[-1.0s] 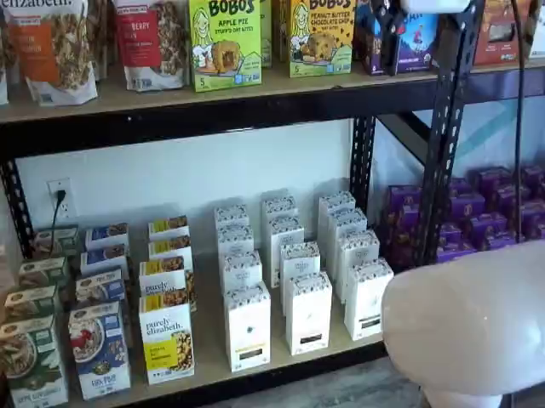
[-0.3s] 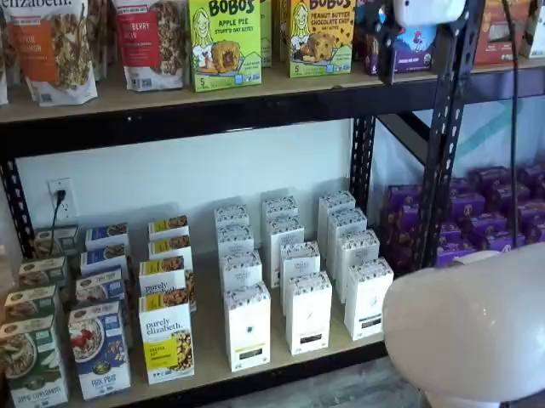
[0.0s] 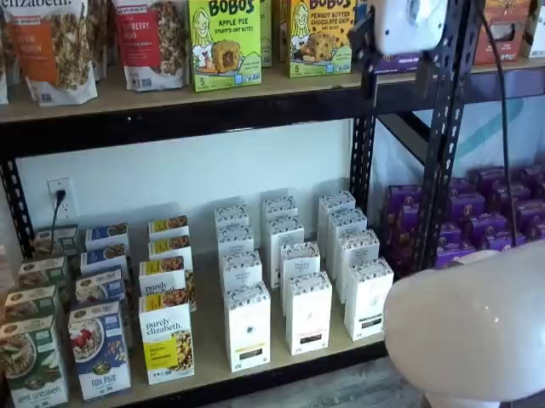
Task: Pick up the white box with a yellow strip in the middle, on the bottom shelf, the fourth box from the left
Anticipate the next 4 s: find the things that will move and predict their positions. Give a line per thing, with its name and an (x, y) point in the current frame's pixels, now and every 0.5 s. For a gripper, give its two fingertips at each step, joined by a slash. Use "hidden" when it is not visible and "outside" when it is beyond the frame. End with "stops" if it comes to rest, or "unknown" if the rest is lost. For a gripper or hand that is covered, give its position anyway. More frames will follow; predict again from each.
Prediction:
gripper: (370, 100)/(420, 91) (347, 137)/(393, 128) (326, 174)/(369, 167) (304, 208)/(344, 203) (290, 236)/(329, 231) (279, 256)/(317, 249) (270, 270)/(306, 263) (266, 284)/(301, 275) (265, 296)/(299, 287)

